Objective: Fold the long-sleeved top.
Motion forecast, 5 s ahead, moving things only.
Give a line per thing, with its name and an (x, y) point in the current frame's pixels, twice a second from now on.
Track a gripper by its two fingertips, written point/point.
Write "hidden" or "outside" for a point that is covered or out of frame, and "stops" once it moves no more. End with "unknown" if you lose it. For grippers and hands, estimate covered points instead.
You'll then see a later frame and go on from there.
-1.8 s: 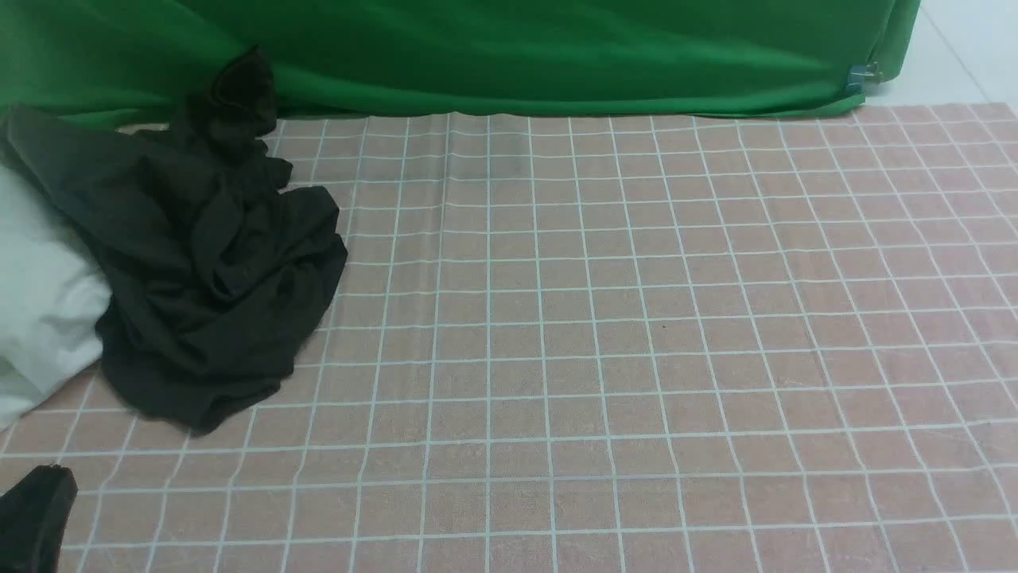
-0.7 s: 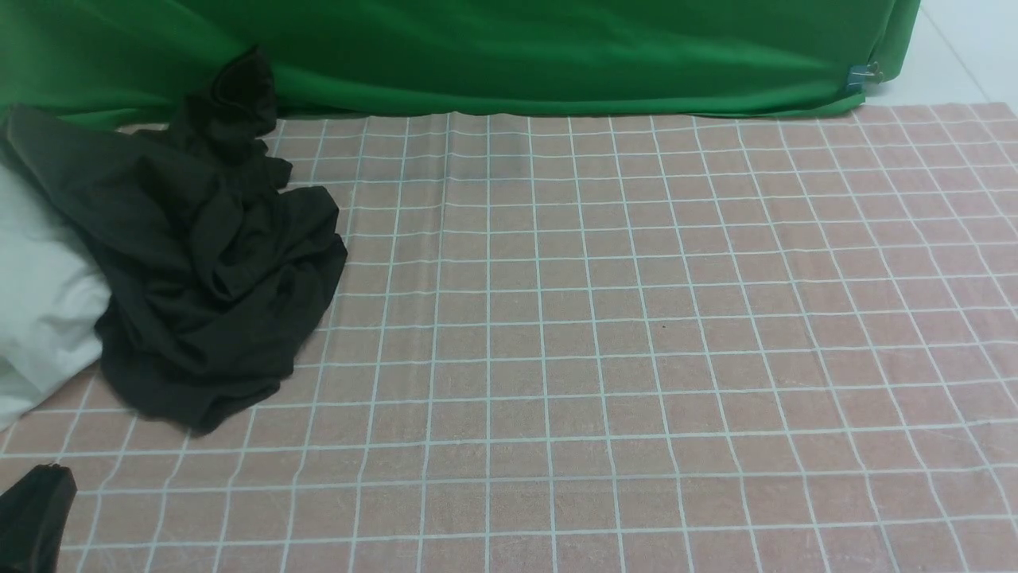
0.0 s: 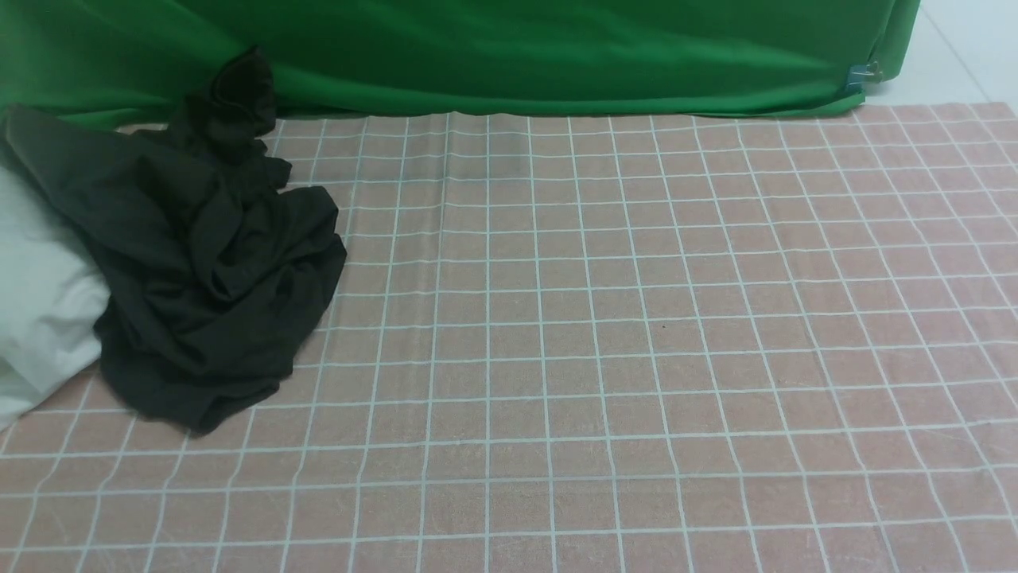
robot's left gripper: outside outside (311, 238)/(312, 238) (334, 251)/(336, 252) (377, 148)/(379, 150) (298, 209)/(301, 212) (220, 140)/(223, 142) (141, 128)/(144, 129) (212, 431)/(214, 432) (213, 404)/(215, 404) (251, 394)/(254, 394)
robot's right gripper: outside outside outside outside (948, 410)/(959, 404) (925, 362)/(931, 357) (922, 356)/(933, 349) (920, 354)/(936, 344) (918, 355)/(938, 343) (931, 349)/(954, 326) (921, 273)/(954, 246)

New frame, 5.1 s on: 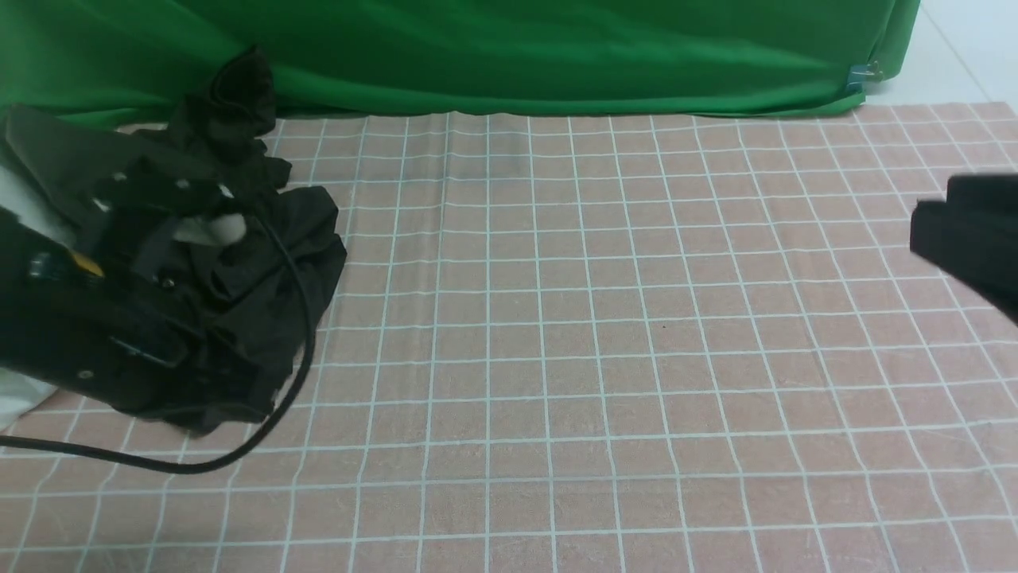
black long-sleeved top: (197, 255) (197, 255) (197, 255) (195, 248) (374, 254) (413, 361) (383, 433) (380, 437) (376, 439) stops
robot's left gripper: (256, 404)/(259, 405) (217, 401)/(265, 424) (235, 304)/(291, 329) (243, 328)/(250, 331) (380, 39)/(389, 45) (272, 344)/(279, 355) outside outside outside (153, 545)/(162, 556) (152, 559)/(160, 570)
robot's right gripper: (921, 252)/(955, 225) (923, 234)/(958, 207) (922, 255)/(956, 232) (924, 309)/(956, 290) (885, 233)/(894, 227) (896, 277)/(911, 266) (713, 402)/(750, 377) (505, 396)/(571, 352) (527, 442)/(585, 405) (538, 456)/(572, 431) (579, 473)/(643, 437)

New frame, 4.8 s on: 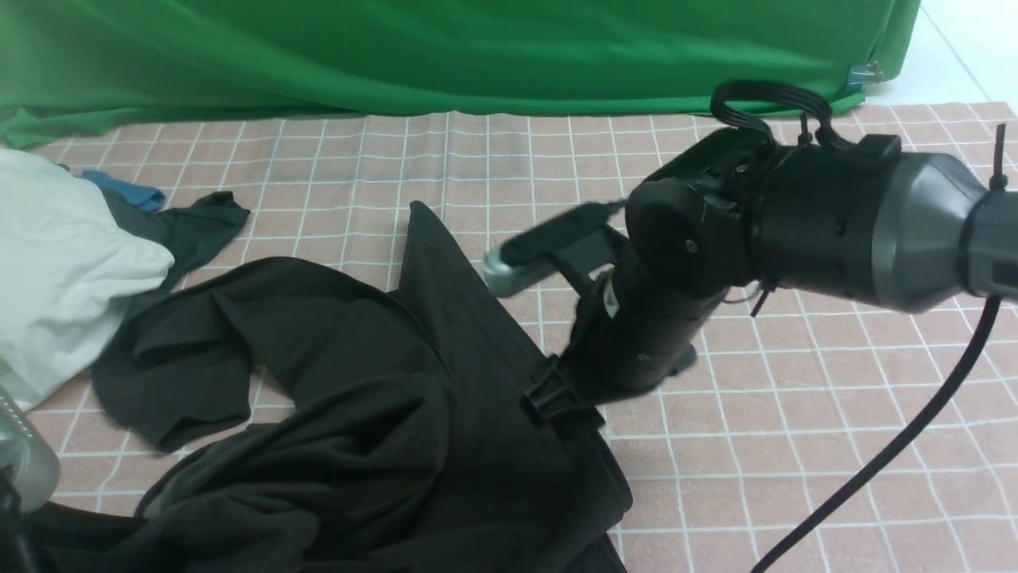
black long-sleeved top: (372, 441) (367, 441) (364, 436) (383, 368) (407, 327) (444, 358) (480, 389) (485, 393) (495, 390) (530, 380) (578, 390)
robot's left gripper: (149, 557)/(158, 567) (154, 560)/(162, 571) (168, 521)/(176, 532) (160, 344)/(171, 352) (341, 505)/(349, 512) outside (401, 515)/outside (90, 403)/(92, 405) (121, 426)/(123, 429) (105, 414)/(107, 417) (247, 352)/(250, 354)
robot's right gripper: (562, 429)/(624, 392) (575, 505)/(634, 473) (564, 468)/(571, 463) (538, 23)/(547, 19) (549, 57)/(556, 53) (626, 88)/(654, 74) (679, 65)/(737, 37) (393, 544)/(453, 464) (343, 542)/(385, 500) (525, 423)/(530, 415) (949, 419)/(957, 413)

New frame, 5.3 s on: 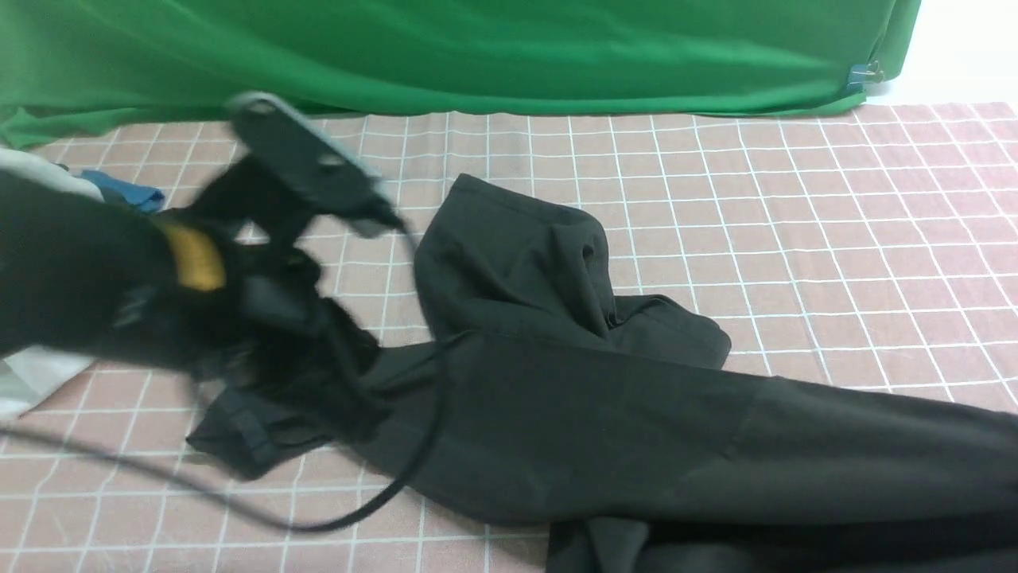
black long-sleeved top: (620, 414) (621, 414) (629, 414) (630, 414) (636, 332) (649, 339) (662, 352) (670, 360) stops
robot's left gripper: (352, 360)/(354, 362) (409, 231)/(421, 236) (433, 226)/(471, 252) (455, 265)/(458, 267) (277, 15)/(279, 16) outside outside (187, 358)/(190, 358) (227, 351)/(229, 351) stops
robot's right gripper: outside outside outside outside outside outside outside outside (960, 269)/outside (862, 456)/(943, 470) (824, 454)/(895, 468)

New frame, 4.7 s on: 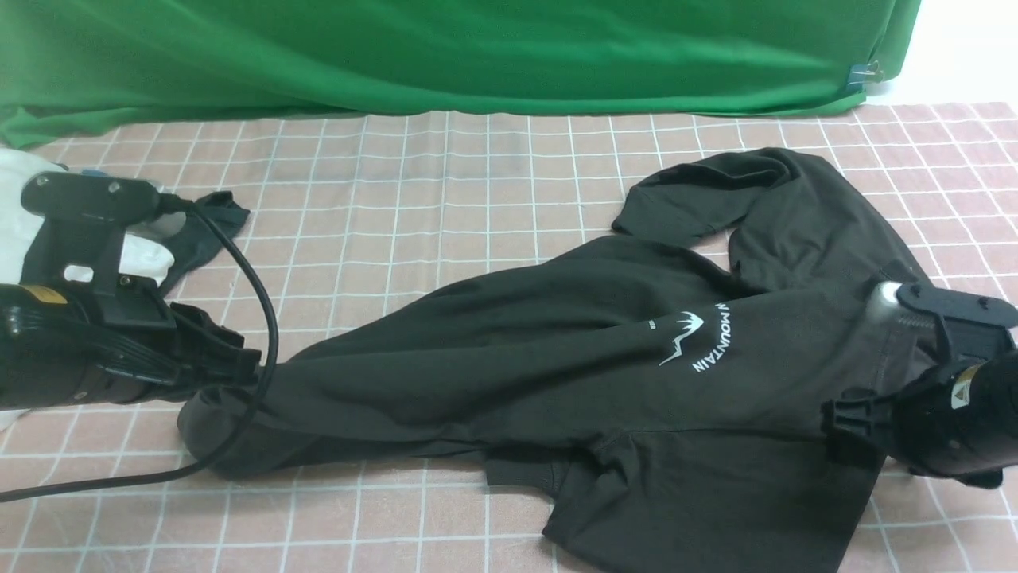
black long-sleeved top: (676, 366) (674, 366) (656, 342) (678, 374) (700, 409) stops
robot's left gripper: (227, 352)/(230, 352) (228, 352)/(230, 353) (197, 280)/(200, 281) (297, 381)/(299, 382) (399, 549)/outside (341, 500)/(382, 569) (377, 516)/outside (355, 566)/(357, 570) outside outside outside
robot's right gripper: (837, 465)/(912, 480) (809, 456)/(836, 459) (918, 377)/(926, 377) outside outside outside outside outside outside outside outside

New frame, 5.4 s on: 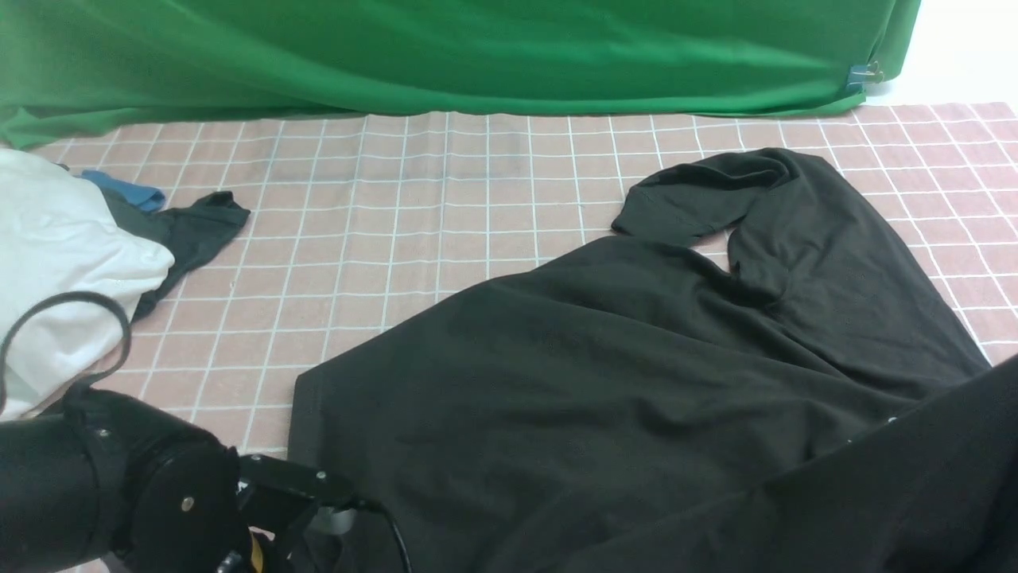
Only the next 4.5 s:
black long-sleeved top: (694, 411) (694, 411) (625, 330) (614, 253) (699, 188) (713, 239) (674, 124) (653, 103) (639, 302) (636, 337)
robot's left gripper: outside outside (282, 536)/(288, 538) outside outside (178, 64)/(183, 65) outside outside (97, 296)/(103, 299) (165, 419)/(171, 421)
robot's right gripper: outside outside outside outside outside (1011, 142)/outside outside outside outside outside

